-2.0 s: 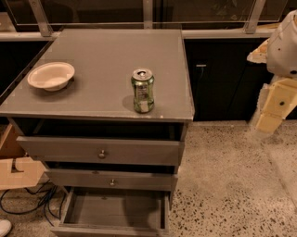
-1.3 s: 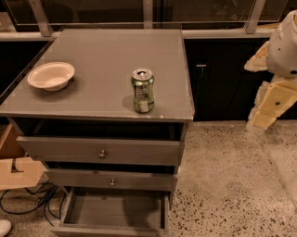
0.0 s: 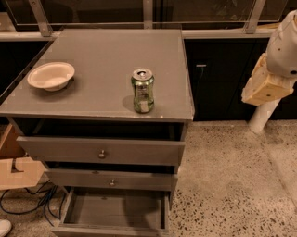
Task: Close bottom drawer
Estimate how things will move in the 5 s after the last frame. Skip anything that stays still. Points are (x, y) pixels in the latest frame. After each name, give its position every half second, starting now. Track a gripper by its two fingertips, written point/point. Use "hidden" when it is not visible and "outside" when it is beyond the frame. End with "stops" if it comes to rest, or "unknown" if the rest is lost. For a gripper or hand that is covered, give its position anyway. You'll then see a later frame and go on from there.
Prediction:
robot gripper: (243, 100)/(243, 95) (240, 129)/(240, 123) (232, 166)/(232, 160) (233, 169)/(232, 163) (230, 188)/(229, 182) (225, 215)/(224, 208) (215, 235)/(215, 229) outside outside outside (159, 235)/(160, 235)

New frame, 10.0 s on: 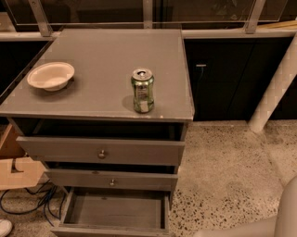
gray wooden drawer: (115, 213) (115, 213) (115, 213) (115, 213) (115, 213) (115, 213) (115, 213) (115, 212) (115, 211) (116, 209) (116, 207)
robot gripper: outside outside outside outside outside outside outside outside (139, 235)/(140, 233) (135, 231)/(136, 227) (133, 225)/(134, 222)

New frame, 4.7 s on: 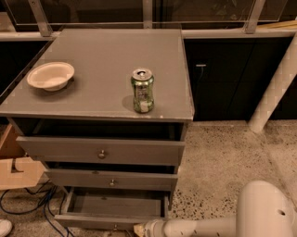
gray wooden drawer: (116, 208) (116, 206) (116, 206) (116, 206) (116, 206) (116, 205) (117, 204) (117, 201) (117, 200) (118, 199) (119, 196)
robot gripper: (134, 229)/(135, 225) (132, 223)/(133, 220) (137, 225)/(137, 222) (144, 230)/(145, 227) (144, 230)/(145, 227) (137, 223)/(138, 220) (134, 219)/(135, 216) (132, 215)/(132, 211) (131, 212)/(131, 208) (133, 210)/(133, 207) (137, 205)/(138, 202)

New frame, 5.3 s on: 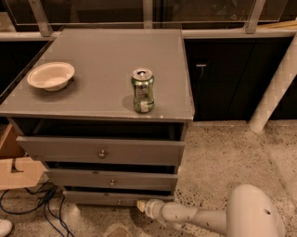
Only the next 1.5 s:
robot gripper: (137, 204)/(138, 201) (136, 204)/(137, 201) (142, 209)/(143, 206) (148, 215)/(149, 212)

